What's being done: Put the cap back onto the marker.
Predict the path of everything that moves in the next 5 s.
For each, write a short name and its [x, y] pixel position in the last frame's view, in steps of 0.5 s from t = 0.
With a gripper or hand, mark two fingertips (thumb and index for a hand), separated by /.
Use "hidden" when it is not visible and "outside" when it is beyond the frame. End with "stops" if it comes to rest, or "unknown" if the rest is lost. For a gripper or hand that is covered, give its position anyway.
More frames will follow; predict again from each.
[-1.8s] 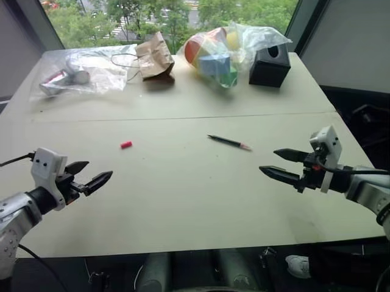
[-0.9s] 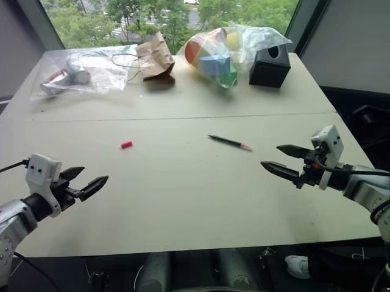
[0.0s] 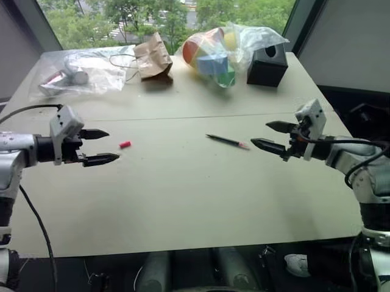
black marker with pink end: [229, 142] [229, 142] [229, 142] [229, 142] [225, 142] [222, 134] [212, 125] [205, 132] [206, 133] [215, 133] [220, 126]
red marker cap: [126, 145] [126, 145] [126, 145] [126, 145] [126, 145] [126, 145] [126, 145] [126, 145] [125, 142] [131, 142] [158, 125]
left gripper: [110, 134]/[120, 156] [119, 134]/[128, 155] [119, 127]/[129, 147] [119, 128]/[130, 148] [119, 129]/[130, 148] [106, 123]/[119, 144] [100, 123]/[115, 142] [117, 131]/[132, 146] [127, 139]/[129, 144] [133, 141]/[135, 144] [162, 124]/[163, 128]
right gripper: [265, 124]/[250, 140] [229, 122]/[218, 141] [227, 133]/[217, 148] [221, 131]/[212, 148] [215, 135]/[210, 144] [211, 130]/[209, 134] [198, 121]/[196, 126] [191, 128]/[189, 132] [192, 127]/[190, 133] [202, 128]/[200, 133] [206, 122]/[204, 127]

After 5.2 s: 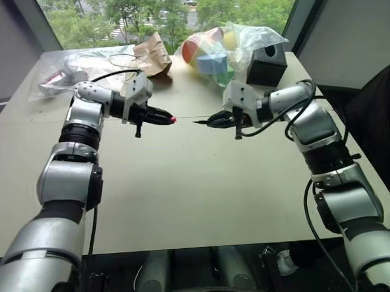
black marker with pink end: [222, 123] [215, 124] [213, 125] [213, 124] [214, 123] [213, 122] [212, 122] [211, 123] [212, 126] stops
red marker cap: [169, 119] [175, 119] [177, 120] [174, 120] [173, 122] [175, 123] [175, 122] [179, 121] [183, 124] [187, 126] [186, 125]
left gripper: [173, 117]/[174, 122] [179, 117]/[180, 123] [180, 117]/[182, 123] [178, 118]/[179, 123] [177, 120]/[178, 126] [179, 121]/[180, 127] [179, 120]/[180, 126] [182, 119]/[183, 124] [187, 122]/[188, 128] [191, 124]/[191, 129] [190, 123]/[191, 128]
right gripper: [208, 120]/[206, 125] [201, 120]/[199, 125] [199, 121]/[197, 126] [199, 120]/[198, 125] [200, 119]/[198, 125] [199, 119]/[197, 124] [198, 119]/[197, 124] [197, 119]/[195, 124] [199, 122]/[197, 128] stops

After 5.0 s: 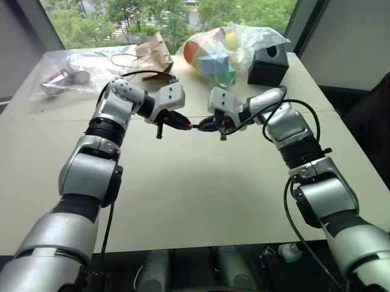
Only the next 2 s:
black marker with pink end: [213, 127] [213, 125] [217, 127] [256, 129] [256, 155]
red marker cap: [186, 125] [188, 123] [193, 125] [239, 117] [241, 139]
left gripper: [190, 123]/[191, 128] [192, 121]/[192, 126] [190, 106]/[187, 124] [155, 103]/[164, 115] [146, 127]/[160, 131]
right gripper: [199, 123]/[197, 129] [200, 122]/[199, 127] [204, 123]/[202, 128] [247, 123]/[245, 126] [255, 133]/[239, 145]
human hand: outside outside outside [338, 95]/[340, 92] [322, 97]/[324, 95]

